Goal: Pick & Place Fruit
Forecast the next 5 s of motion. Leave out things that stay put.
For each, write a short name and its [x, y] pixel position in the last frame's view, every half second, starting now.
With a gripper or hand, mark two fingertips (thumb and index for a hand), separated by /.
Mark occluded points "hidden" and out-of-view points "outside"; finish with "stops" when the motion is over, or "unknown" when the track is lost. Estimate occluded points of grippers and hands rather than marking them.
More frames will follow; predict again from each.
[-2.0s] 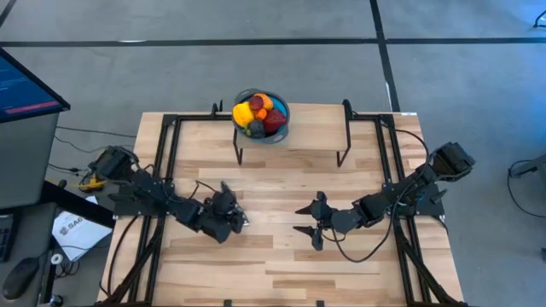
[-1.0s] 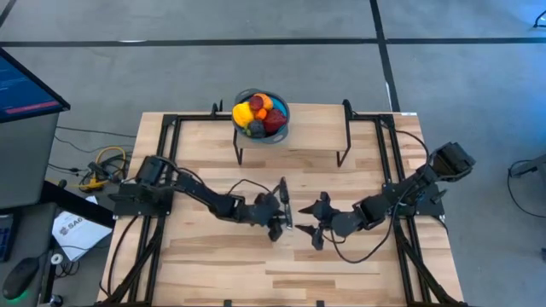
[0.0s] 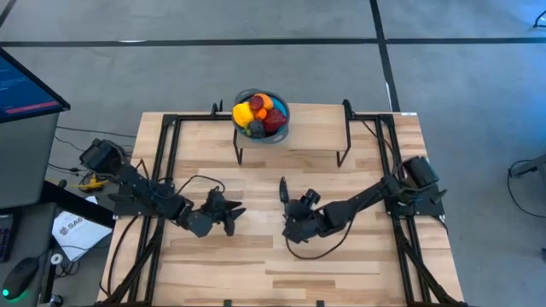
black kitchen knife: [285, 200] [289, 200] [293, 200] [298, 200] [311, 148] [314, 120] [314, 118] [314, 121] stops
robot's right gripper: [283, 214]/[291, 203] [287, 212]/[294, 203] [304, 212]/[306, 208] [308, 214]/[311, 210] [322, 165]/[326, 162] [320, 130]/[324, 129] [316, 130]/[321, 129] [314, 132]/[322, 129] [315, 138]/[326, 131] [345, 202]/[346, 192] [330, 213]/[330, 202]

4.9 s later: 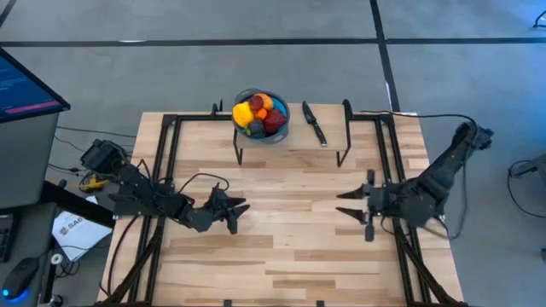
robot's left gripper: [246, 200]/[250, 205] [242, 178]/[243, 186] [222, 170]/[222, 177] [219, 174]/[221, 183] [211, 175]/[212, 183] [212, 179]/[213, 187] [215, 182]/[216, 190] [217, 184]/[218, 193] [217, 185]/[218, 193] [217, 185]/[218, 193] [216, 176]/[216, 184]
robot's right gripper: [338, 208]/[339, 197] [323, 188]/[322, 178] [343, 184]/[341, 174] [348, 187]/[346, 178] [348, 189]/[346, 180] [343, 186]/[342, 177] stops

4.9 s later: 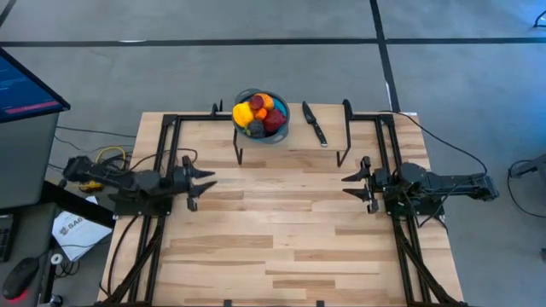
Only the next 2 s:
human hand: outside outside outside [1, 267]/[9, 257] [4, 268]/[19, 259]

